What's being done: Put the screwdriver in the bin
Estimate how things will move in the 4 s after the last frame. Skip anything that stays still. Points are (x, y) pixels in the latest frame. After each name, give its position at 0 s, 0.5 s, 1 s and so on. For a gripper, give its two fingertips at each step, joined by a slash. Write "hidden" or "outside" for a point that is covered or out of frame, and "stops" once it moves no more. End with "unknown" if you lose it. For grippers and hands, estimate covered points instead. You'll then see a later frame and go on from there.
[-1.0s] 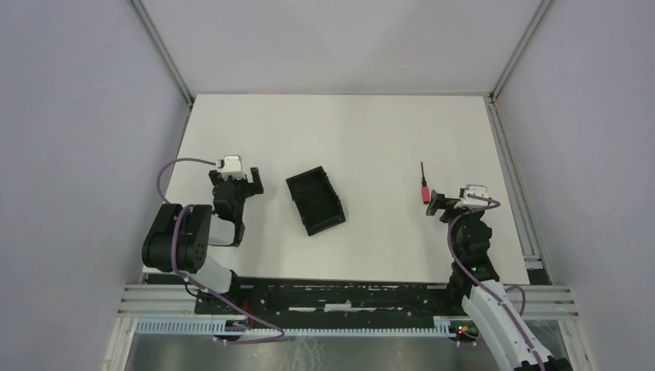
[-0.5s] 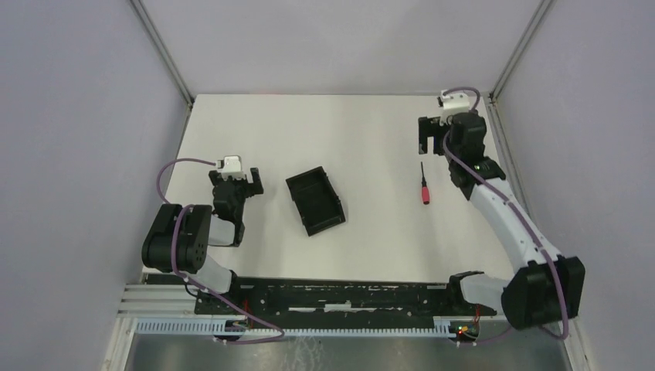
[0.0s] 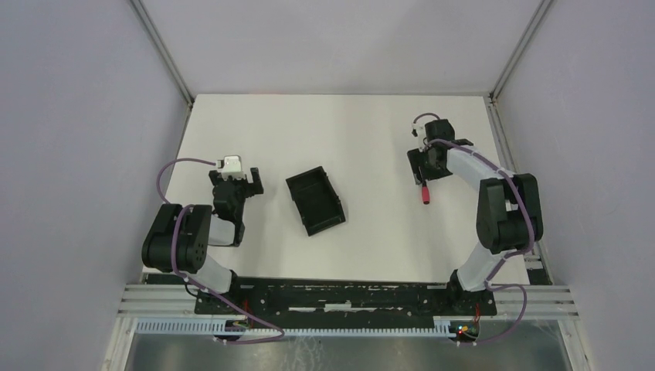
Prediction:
red-handled screwdriver: (425, 184) (426, 184) (425, 156) (336, 179) (318, 197) (322, 207) stops
robot's right gripper: (418, 181)/(435, 177) (424, 184)/(424, 184) (434, 147)/(434, 147) (326, 181)/(326, 181) (314, 198)/(314, 198) (314, 205)/(319, 197) (305, 183)/(325, 161) (398, 181)/(426, 170) (415, 199)/(444, 194)

